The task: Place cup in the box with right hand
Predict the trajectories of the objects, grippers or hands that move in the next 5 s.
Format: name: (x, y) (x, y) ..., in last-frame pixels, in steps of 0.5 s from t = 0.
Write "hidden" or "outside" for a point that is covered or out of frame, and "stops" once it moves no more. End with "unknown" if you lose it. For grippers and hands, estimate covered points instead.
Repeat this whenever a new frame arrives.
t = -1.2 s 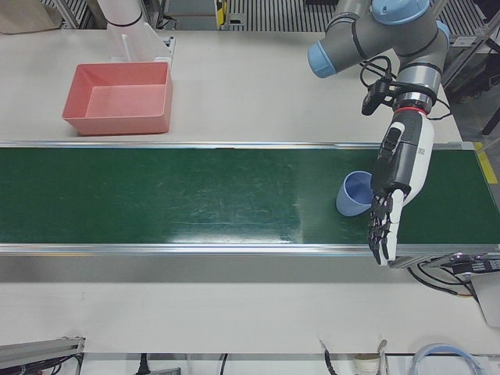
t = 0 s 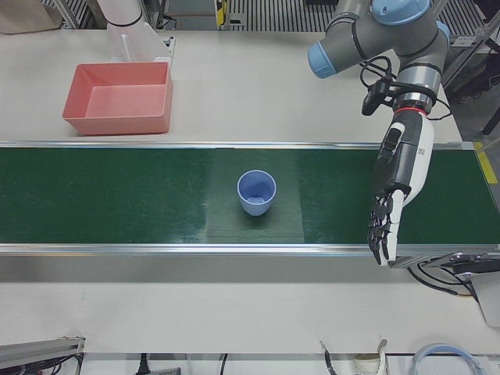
blue plastic cup: (256, 192) (210, 191) (165, 191) (120, 191) (75, 191) (30, 191) (0, 192) hidden hidden hidden hidden

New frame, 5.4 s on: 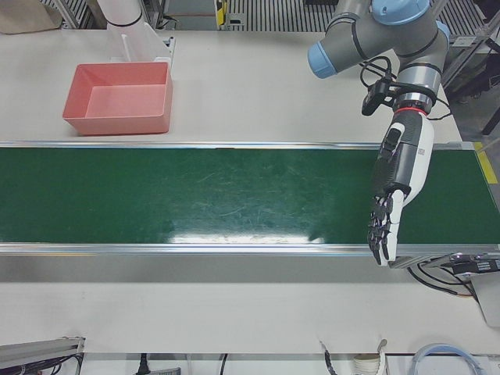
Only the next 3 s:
blue plastic cup: hidden hidden hidden hidden (95, 80) (109, 97) (123, 113)

